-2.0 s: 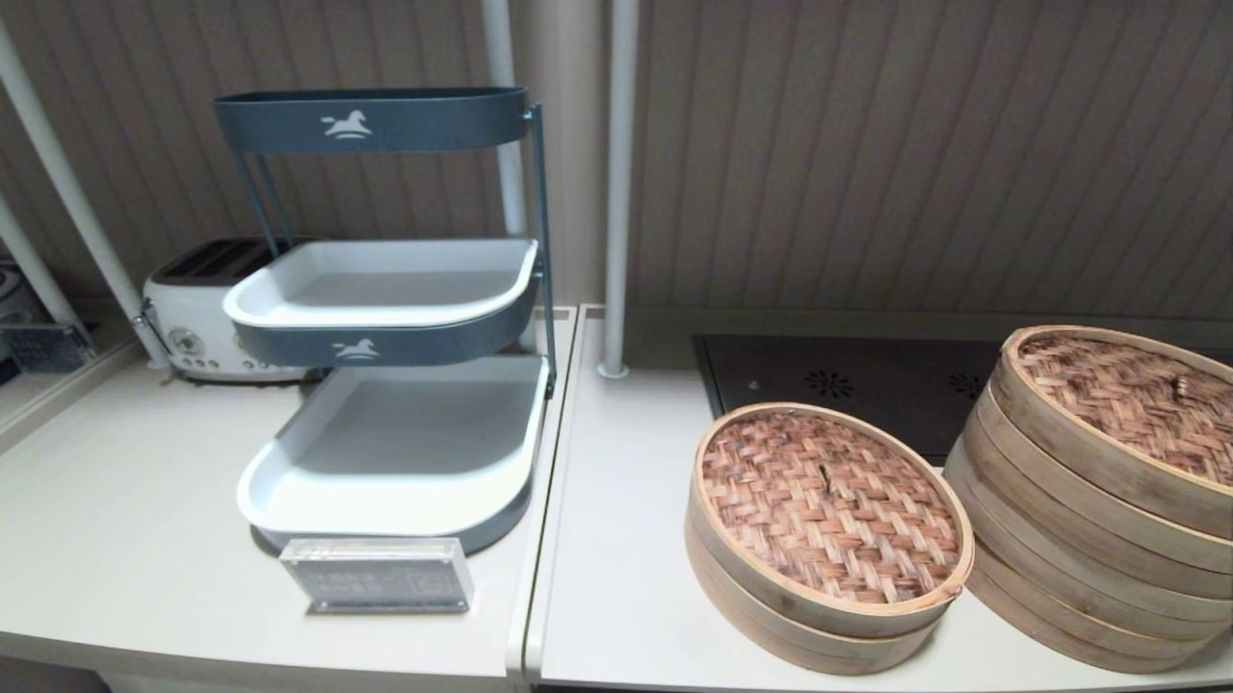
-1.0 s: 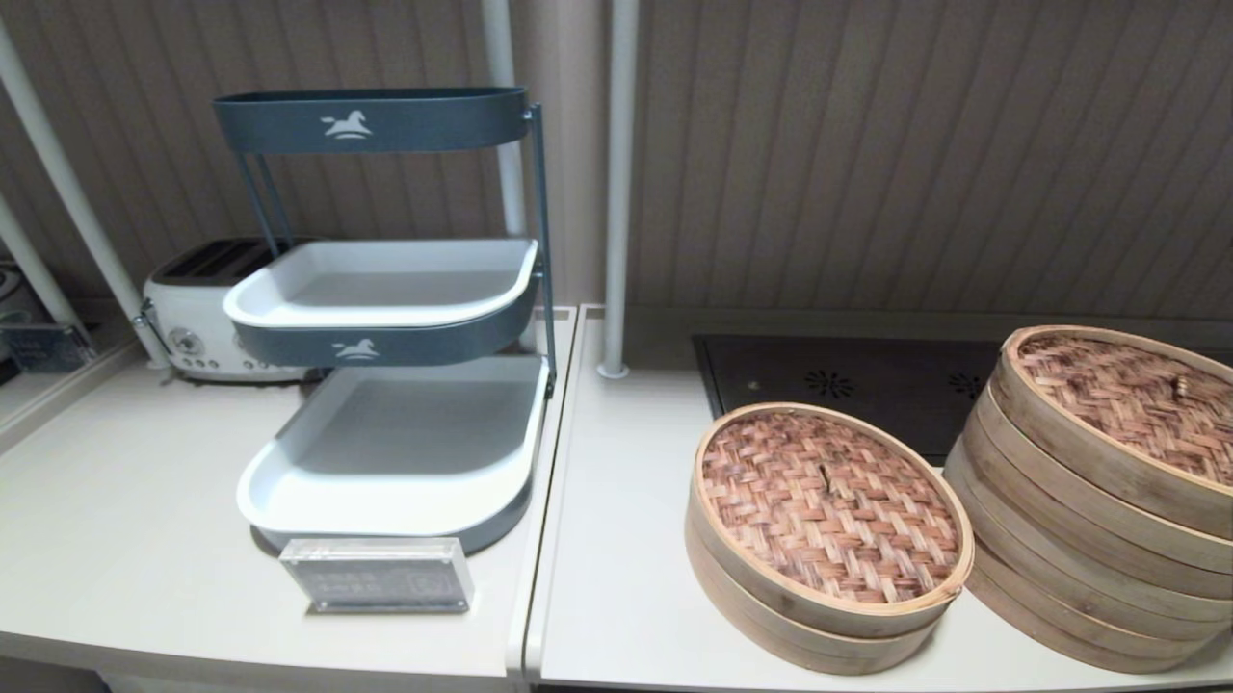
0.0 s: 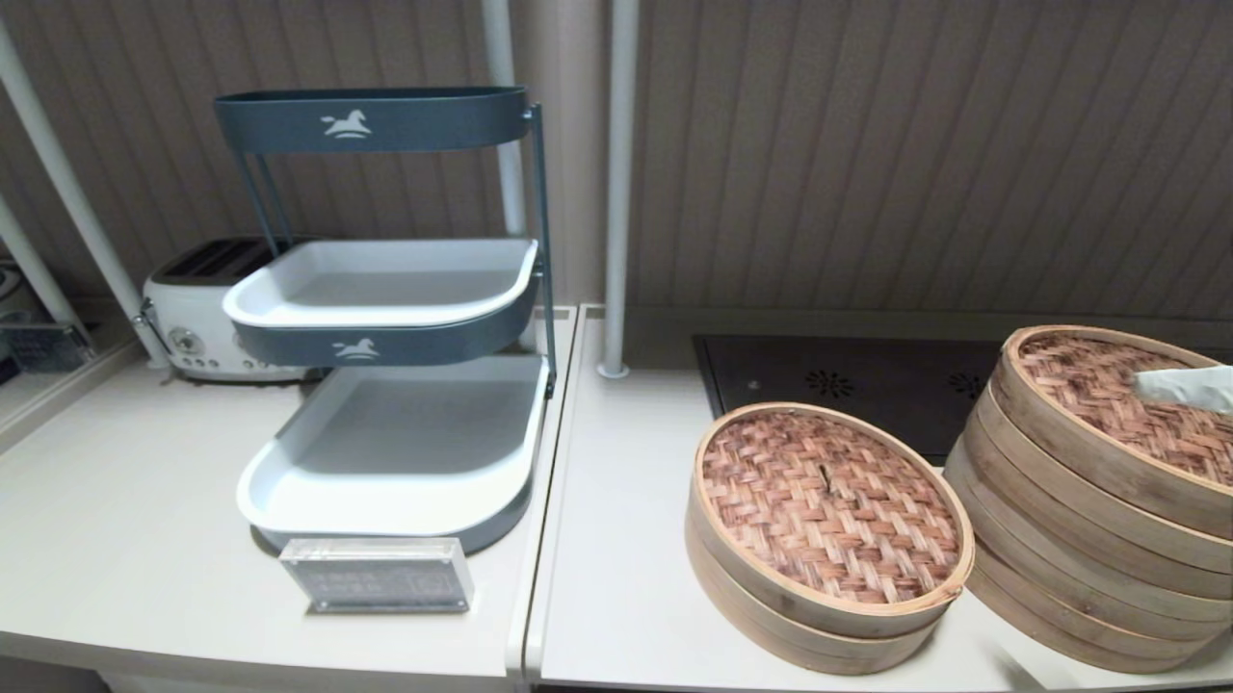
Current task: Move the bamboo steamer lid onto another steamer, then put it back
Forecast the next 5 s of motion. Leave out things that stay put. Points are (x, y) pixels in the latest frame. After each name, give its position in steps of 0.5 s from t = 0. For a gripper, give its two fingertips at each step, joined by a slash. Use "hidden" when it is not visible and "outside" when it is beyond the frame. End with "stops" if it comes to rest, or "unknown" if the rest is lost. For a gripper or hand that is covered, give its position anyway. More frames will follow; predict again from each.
robot's right gripper: (1122, 384)/(1126, 385) (934, 393)/(937, 394) (851, 426)/(865, 427) (808, 453)/(871, 452) (797, 467)/(879, 462) (789, 479)/(875, 471) (824, 478)/(848, 475) (830, 478)/(834, 477) (832, 436)/(835, 436) (839, 425)/(842, 424) (808, 456)/(859, 451)

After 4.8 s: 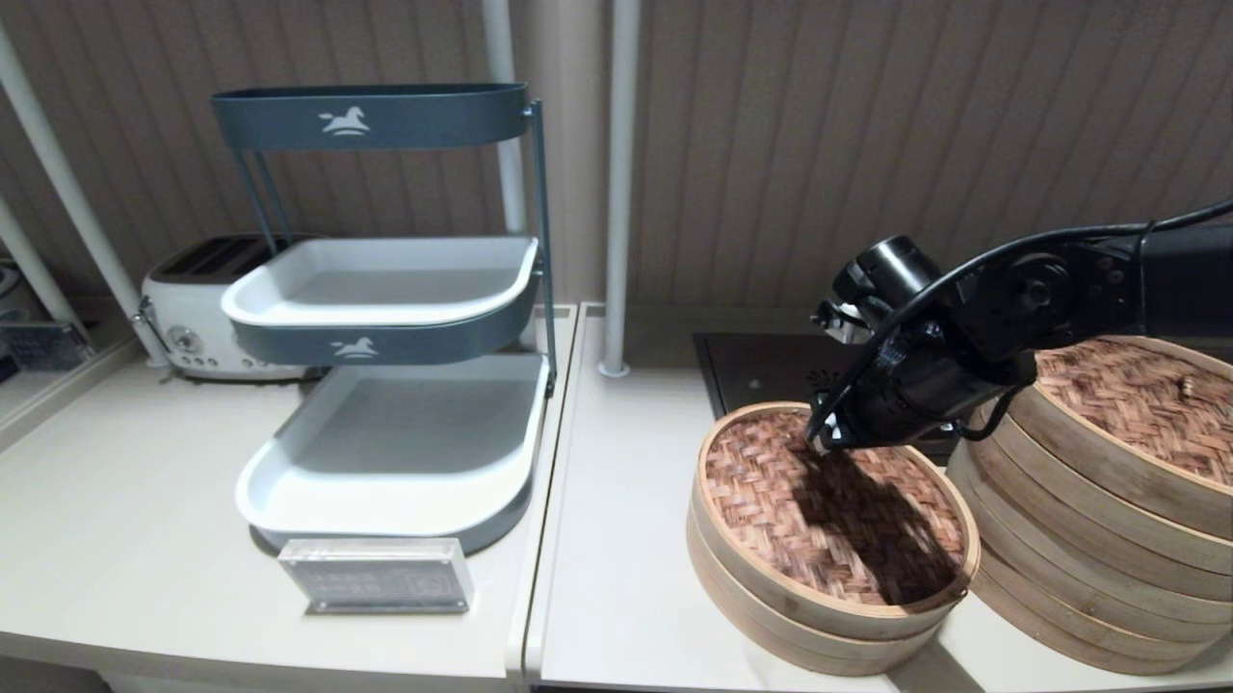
robot's right gripper: (823, 447)/(853, 444) (793, 464)/(863, 457) (786, 469)/(871, 461) (784, 476)/(875, 468) (787, 481)/(866, 473) (815, 473)/(819, 473) (817, 470)/(820, 470) (822, 439)/(825, 439) (825, 444)/(828, 444) (803, 466)/(852, 461) (788, 476)/(865, 468)

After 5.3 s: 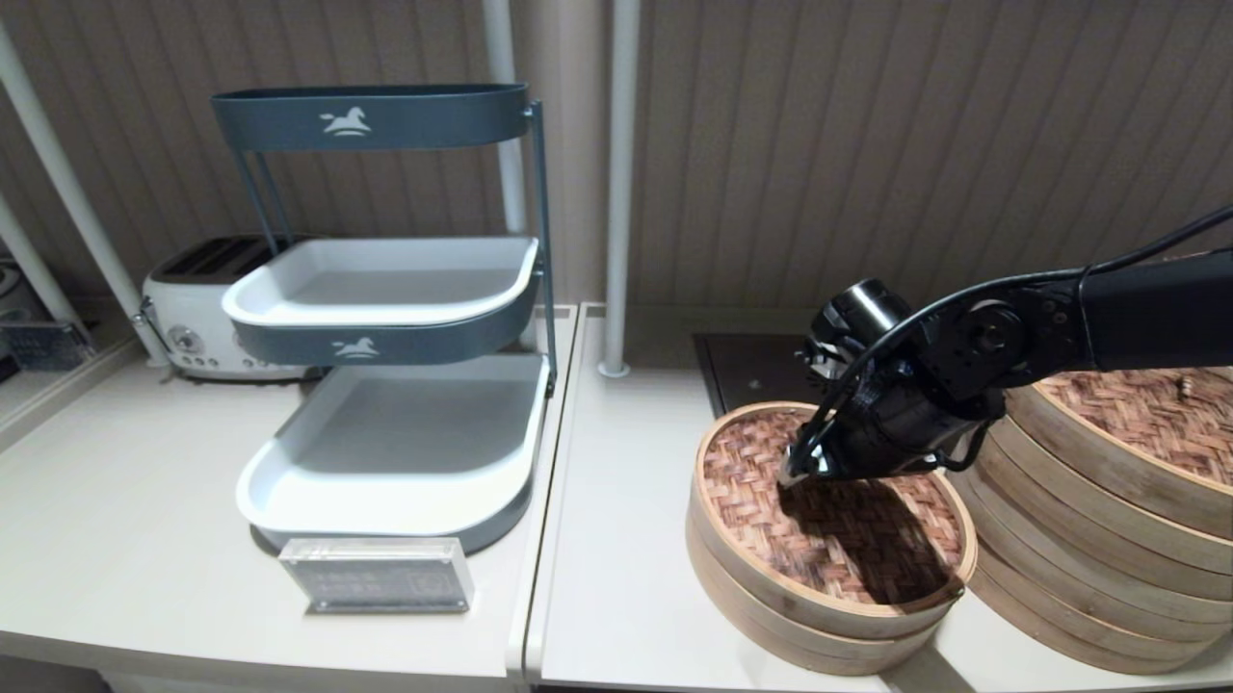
woven bamboo steamer lid: (834, 518) (834, 518) (834, 518) (834, 511) (835, 493) (842, 467) (859, 440) (878, 412) (892, 395) (910, 379) (952, 367)
robot's right gripper: (786, 482)/(871, 473) (801, 480)/(850, 475) (825, 481)/(829, 481) (826, 464)/(830, 464) (824, 444)/(828, 443) (831, 416)/(834, 415) (848, 383)/(851, 382) (865, 346)/(869, 346) (880, 328)/(884, 328) (900, 315)/(904, 314) (939, 302)/(944, 302)

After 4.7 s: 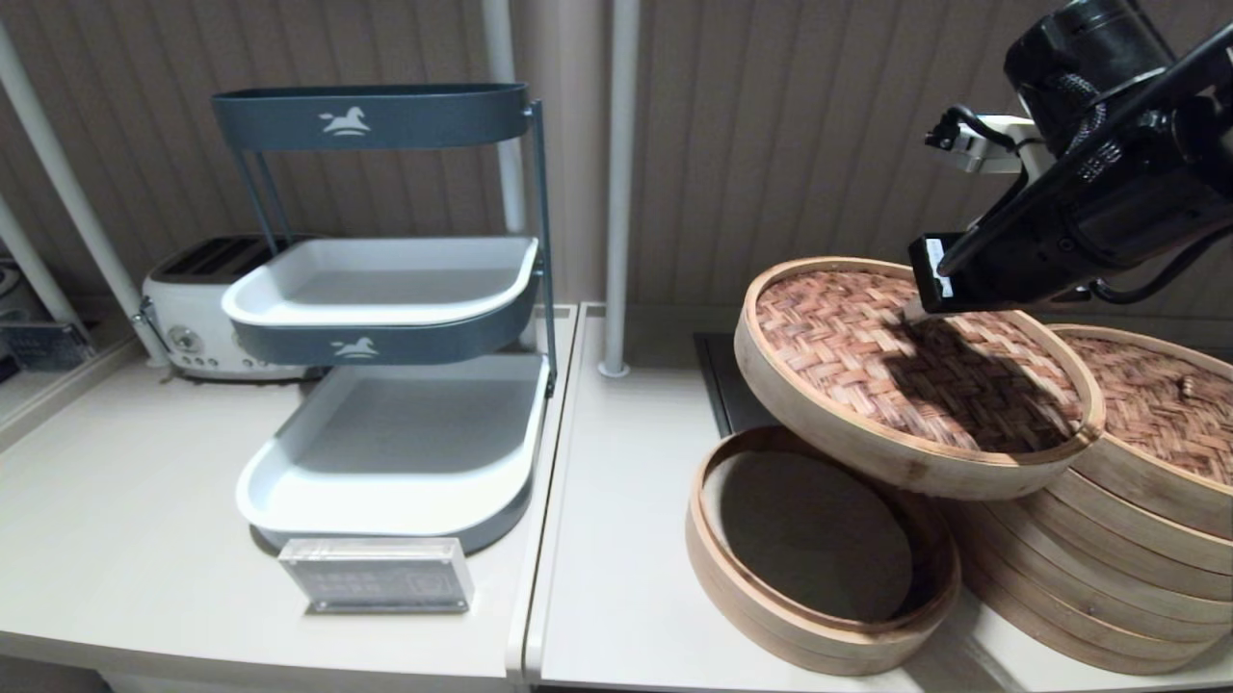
woven bamboo steamer lid: (919, 375) (969, 364) (1024, 360) (1084, 360) (1133, 364) (1151, 369) (1160, 372) (1168, 376) (1175, 377) stops
robot's right gripper: (910, 311)/(914, 311) (953, 299)/(958, 299) (1020, 293)/(1025, 293) (1067, 292)/(1073, 292) (1122, 300)/(1127, 301) (1161, 307)/(1166, 307) (1181, 322)/(1186, 322) (1186, 328)/(1191, 329) (1191, 327)/(1196, 327) stops

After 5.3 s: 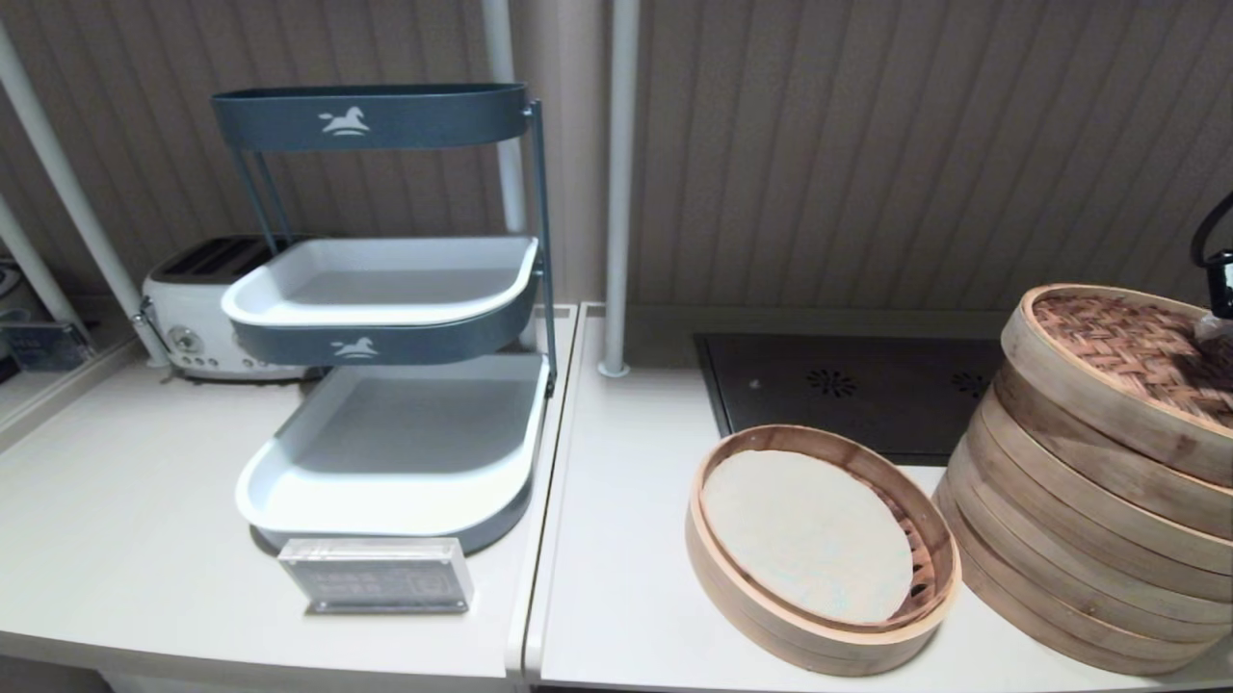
robot's right gripper: (1200, 330)/(1205, 331) (1200, 336)/(1205, 337) (1194, 337)/(1199, 338) (1198, 334)/(1203, 335) (1197, 335)/(1202, 335) (1196, 337)/(1202, 338) (1161, 328)/outside (1215, 251)/outside outside outside outside

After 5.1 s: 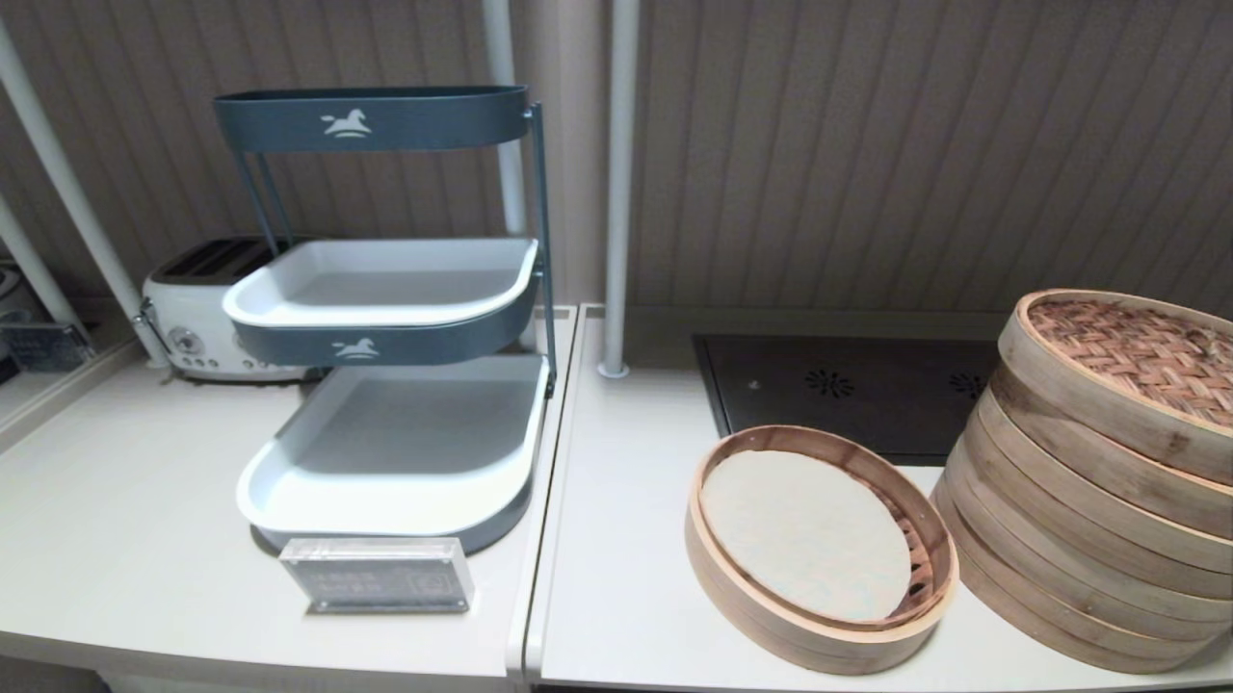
robot's right gripper: outside outside outside outside outside outside outside outside outside outside (1193, 286)/outside

